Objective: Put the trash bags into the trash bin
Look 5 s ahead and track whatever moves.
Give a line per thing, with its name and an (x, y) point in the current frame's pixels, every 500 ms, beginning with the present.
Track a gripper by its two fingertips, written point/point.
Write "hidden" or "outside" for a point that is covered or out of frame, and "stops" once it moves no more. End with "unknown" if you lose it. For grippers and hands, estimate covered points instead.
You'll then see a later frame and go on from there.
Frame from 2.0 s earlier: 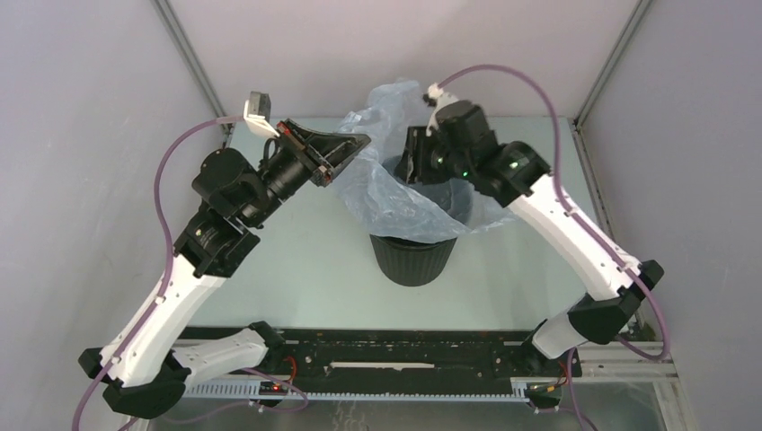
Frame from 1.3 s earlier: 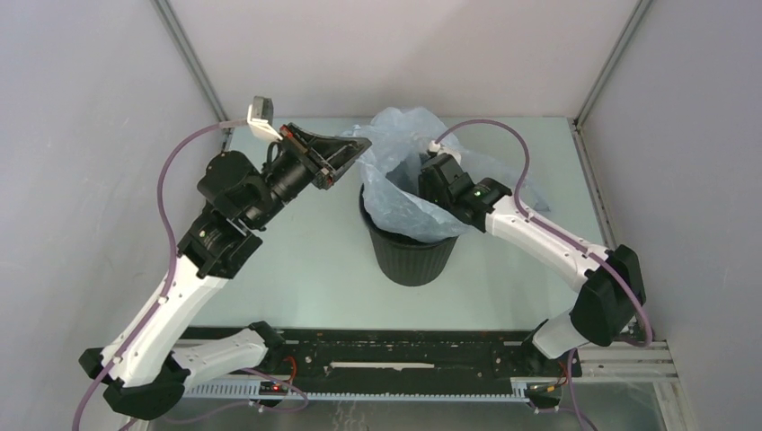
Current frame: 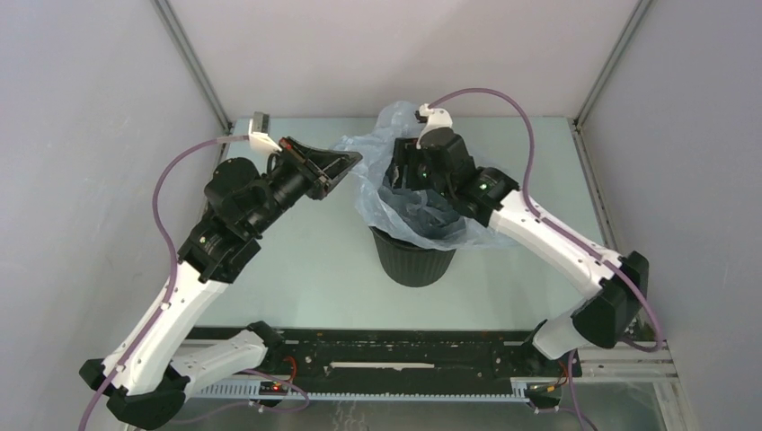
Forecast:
robot's left gripper: (359, 154)/(359, 154) (360, 152)/(360, 152) (347, 150)/(347, 150) (354, 163)/(354, 163) (352, 162)/(352, 162) (359, 163)/(359, 163) (354, 171)/(354, 171) (341, 179)/(341, 179) (327, 202)/(347, 186) (331, 185)/(345, 173) (340, 199)/(341, 199)
robot's right gripper: (389, 171)/(414, 168) (398, 201)/(415, 198) (398, 214)/(419, 209) (395, 190)/(420, 186) (393, 192)/(419, 191) (390, 175)/(405, 176) (397, 205)/(407, 204) (399, 195)/(425, 191) (476, 173)/(508, 174) (489, 208)/(520, 219) (478, 223)/(479, 224)

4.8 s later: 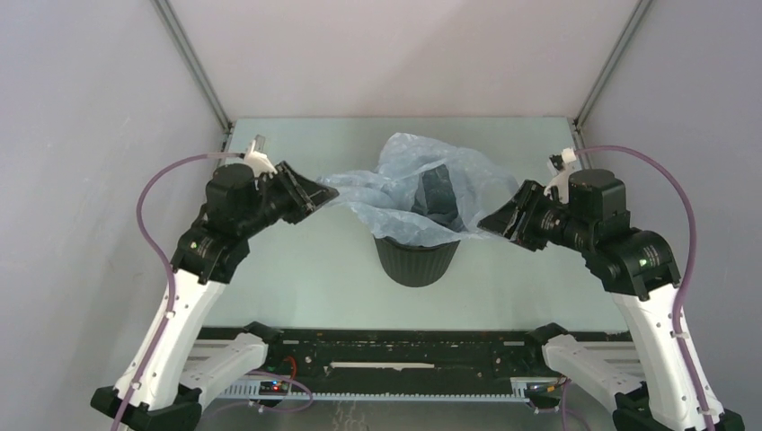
translucent blue trash bag: (424, 193) (423, 194) (425, 194) (423, 199) (421, 203) (421, 203) (420, 202) (418, 202) (416, 202) (416, 211) (415, 214)
robot's left gripper: (333, 194)/(336, 191) (355, 217)/(355, 217) (341, 213)/(341, 213) (336, 225)/(336, 225) (339, 241)/(339, 241) (320, 237)/(341, 228) (302, 223)/(330, 217) (334, 199)/(358, 189) (347, 211)/(360, 204) (350, 209)/(354, 206) (351, 208)/(352, 207)
robot's right gripper: (480, 223)/(492, 229) (471, 222)/(471, 222) (487, 218)/(499, 222) (496, 240)/(496, 240) (495, 245)/(495, 245) (486, 234)/(508, 241) (506, 181)/(535, 183) (404, 213)/(426, 211) (387, 187)/(405, 185) (403, 211)/(403, 211) (392, 225)/(411, 223)

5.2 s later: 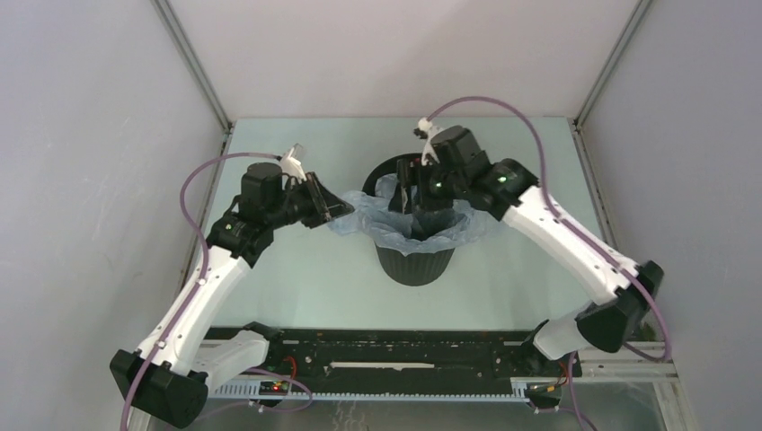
robot's left gripper: (351, 208)/(352, 208) (347, 215)/(348, 215) (342, 211)/(347, 209) (339, 203)/(339, 203) (330, 199)/(341, 194) (325, 196)/(342, 190) (329, 204)/(345, 197) (330, 211)/(347, 202) (325, 218)/(347, 210) (299, 174)/(330, 180) (354, 177)/(378, 177)
robot's right gripper: (392, 207)/(418, 203) (459, 169)/(490, 159) (453, 182)/(475, 169) (479, 153)/(479, 153) (467, 162)/(468, 162) (478, 147)/(505, 151) (403, 184)/(425, 199) (388, 163)/(396, 174) (388, 157)/(391, 167) (392, 148)/(398, 168) (389, 166)/(400, 190)

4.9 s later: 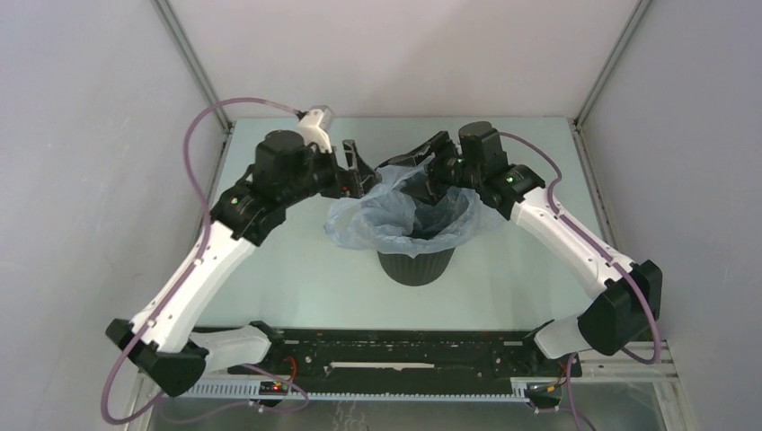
translucent blue trash bag: (411, 212) (409, 212) (411, 210) (418, 210) (419, 209) (419, 207) (422, 206) stops
robot's left gripper: (351, 174)/(379, 176) (354, 184)/(370, 181) (333, 178)/(363, 179) (355, 168)/(387, 192) (357, 169)/(376, 184) (367, 165)/(367, 165) (371, 170)/(371, 170) (374, 170)/(374, 170) (375, 168)/(375, 168) (370, 163)/(370, 163) (373, 179)/(374, 179)
robot's right gripper: (393, 162)/(403, 188) (385, 163)/(392, 182) (395, 171)/(395, 171) (399, 171)/(399, 171) (398, 172)/(398, 172) (407, 157)/(415, 178) (449, 163)/(464, 159) (455, 165)/(465, 154) (453, 153)/(455, 150) (455, 147)/(455, 147) (455, 158)/(455, 158)

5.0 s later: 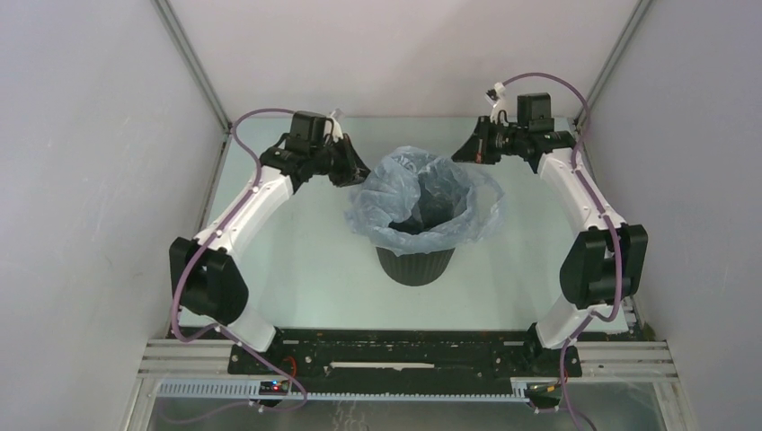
robot's left gripper: (374, 178)/(374, 178) (340, 182)/(360, 173) (335, 224)/(356, 210) (348, 228)/(350, 226) (353, 237)/(354, 236) (355, 247)/(359, 244) (353, 244)/(360, 239) (354, 243)/(360, 238) (359, 243)/(363, 239) (363, 240)/(363, 240) (365, 246)/(365, 246)
robot's right gripper: (455, 158)/(455, 158) (470, 152)/(489, 161) (481, 191)/(501, 200) (484, 204)/(484, 204) (483, 216)/(483, 216) (478, 225)/(492, 233) (491, 156)/(515, 161) (412, 224)/(416, 224) (396, 233)/(398, 233) (401, 217)/(411, 216) (403, 229)/(404, 229)

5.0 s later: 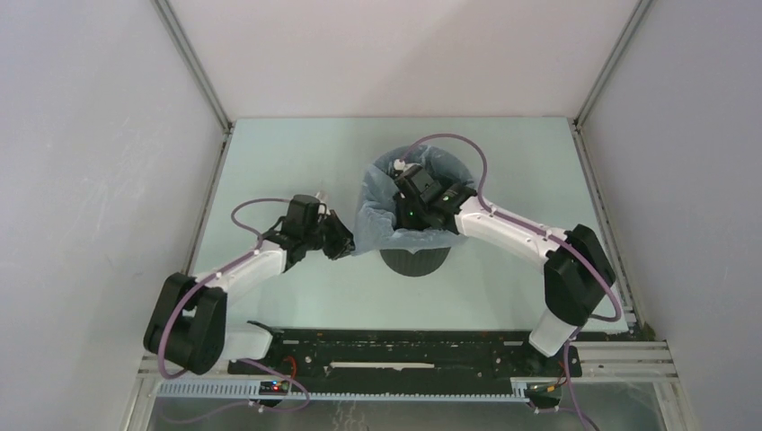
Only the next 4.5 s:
robot's left gripper: (365, 246)/(365, 246) (368, 246)/(368, 246) (368, 248)/(368, 248) (368, 251)/(368, 251) (367, 250)/(367, 250) (355, 247)/(373, 237) (314, 230)/(340, 216) (302, 218)/(326, 204) (256, 168)/(278, 157) (110, 146)/(128, 148)
robot's right gripper: (404, 231)/(404, 231) (403, 241)/(407, 240) (400, 240)/(410, 238) (398, 227)/(413, 224) (402, 185)/(424, 182) (409, 186)/(437, 181) (457, 177)/(490, 172) (471, 207)/(498, 212) (491, 168)/(522, 175) (626, 139)/(659, 135)

